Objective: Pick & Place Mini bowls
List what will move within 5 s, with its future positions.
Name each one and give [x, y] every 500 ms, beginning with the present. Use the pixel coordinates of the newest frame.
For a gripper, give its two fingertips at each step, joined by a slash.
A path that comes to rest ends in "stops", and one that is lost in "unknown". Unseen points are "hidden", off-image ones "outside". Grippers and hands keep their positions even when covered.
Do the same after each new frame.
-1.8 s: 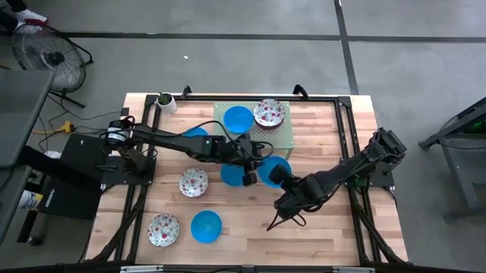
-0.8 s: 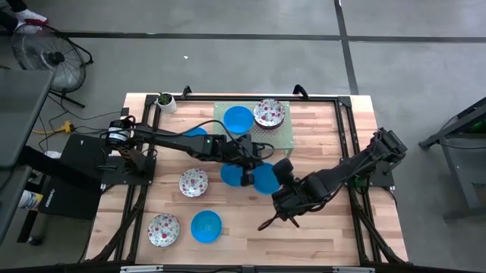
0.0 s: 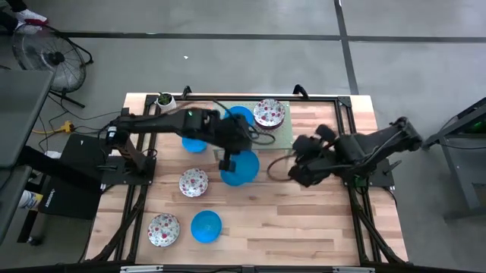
blue bowl: [243, 166] [236, 128] [235, 113] [234, 110] [236, 112] [238, 115] [237, 117] stops
robot's left gripper: [245, 145]/[245, 145] [234, 108]/[234, 108] [228, 94]/[228, 94] [226, 99]/[226, 99] [229, 99]/[229, 99] [233, 105]/[233, 105] [227, 107]/[227, 107] [228, 106]/[228, 107] [227, 105]/[229, 108] [218, 107]/[222, 112] [201, 101]/[205, 107]
robot's right gripper: [295, 152]/[300, 145] [294, 154]/[299, 148] [304, 145]/[307, 138] [311, 141]/[314, 135] stops

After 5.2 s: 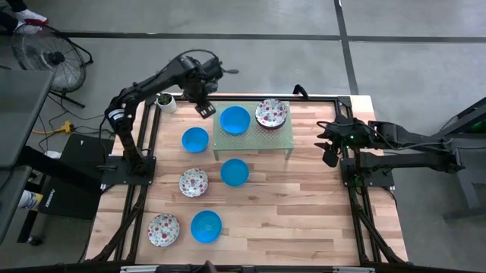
blue bowl: [195, 140] [195, 140] [195, 140] [196, 140] [196, 140] [194, 143] [194, 141] [194, 130] [201, 111] [209, 102] [224, 109]
robot's left gripper: [198, 104]/[202, 110] [190, 128]/[194, 133] [183, 133]/[188, 137] [183, 136]/[188, 140] [183, 136]/[187, 139] [184, 137]/[184, 137] [184, 134]/[184, 134] [184, 122]/[184, 122] [190, 102]/[190, 102] [197, 96]/[197, 96] [215, 102]/[215, 102]

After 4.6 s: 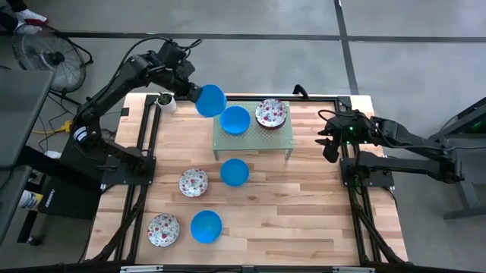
blue bowl: [210, 101] [228, 111] [231, 112] [233, 113] [232, 116] [231, 118] [231, 118] [231, 118] [231, 122] stops
robot's left gripper: [199, 95]/[199, 95] [217, 104]/[217, 104] [221, 103]/[221, 103] [225, 107]/[225, 107] [219, 109]/[219, 109] [219, 109]/[220, 110] [221, 103]/[223, 105] [223, 95]/[223, 96] [235, 102]/[235, 102] [234, 98]/[234, 98] [213, 105]/[213, 105]

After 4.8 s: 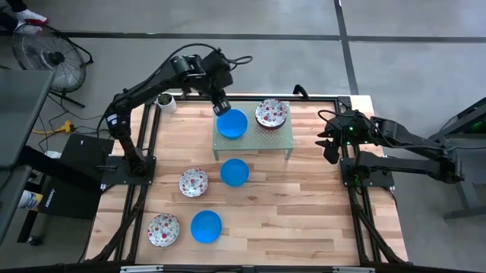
pink bowl with patterned white inside: [194, 183] [194, 183] [194, 183] [194, 183] [194, 183] [194, 183] [194, 183] [194, 183] [195, 180] [196, 176] [198, 172]
robot's left gripper: [224, 97]/[224, 97] [208, 109]/[208, 109] [189, 133]/[189, 133] [186, 163]/[186, 163] [186, 168]/[188, 171] [182, 171]/[188, 176] [182, 175]/[188, 179] [183, 177]/[186, 178] [185, 176]/[185, 176] [187, 176]/[187, 176] [188, 167]/[188, 167]

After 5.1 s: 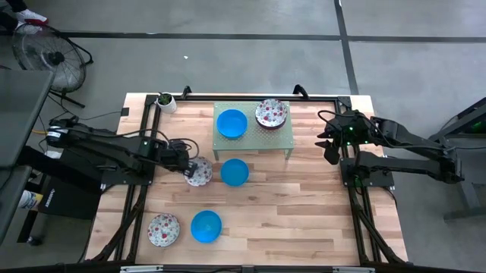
pink bowl with patterned white inside: [198, 171] [203, 173] [209, 170] [221, 149] [234, 120] [250, 99] [257, 93] [258, 92] [259, 91] [259, 94] [258, 97]
robot's left gripper: [188, 165]/[188, 165] [192, 161]/[192, 161] [203, 165]/[203, 165] [216, 142]/[216, 142] [221, 104]/[221, 104] [239, 82]/[239, 82] [245, 80]/[245, 80] [248, 81]/[248, 81] [248, 81]/[248, 81] [248, 82]/[248, 82] [251, 85]/[251, 85]
robot's right gripper: [315, 143]/[317, 137] [315, 143]/[317, 137] [314, 141]/[316, 135] [304, 136]/[306, 130] [293, 124]/[294, 118] [276, 113]/[280, 105] [266, 105]/[273, 94] [267, 96]/[275, 87] [272, 90]/[274, 88] [273, 88]/[273, 88] [267, 91]/[271, 87]

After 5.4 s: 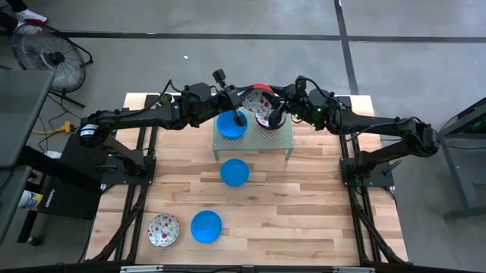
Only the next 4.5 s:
pink bowl with patterned white inside: [258, 99] [259, 103] [263, 101] [277, 95] [281, 99] [278, 102] [274, 106] [272, 110] stops
robot's left gripper: [254, 88]/[254, 88] [258, 92]/[258, 92] [256, 86]/[258, 91] [234, 71]/[237, 80] [225, 93]/[226, 101] [220, 107]/[221, 115] [210, 109]/[211, 117] stops
robot's right gripper: [263, 91]/[267, 86] [264, 89]/[265, 88] [266, 90]/[267, 89] [280, 83]/[281, 82] [282, 91]/[283, 90] [277, 99]/[277, 98] [274, 102]/[275, 102] [276, 105]/[277, 105] stops

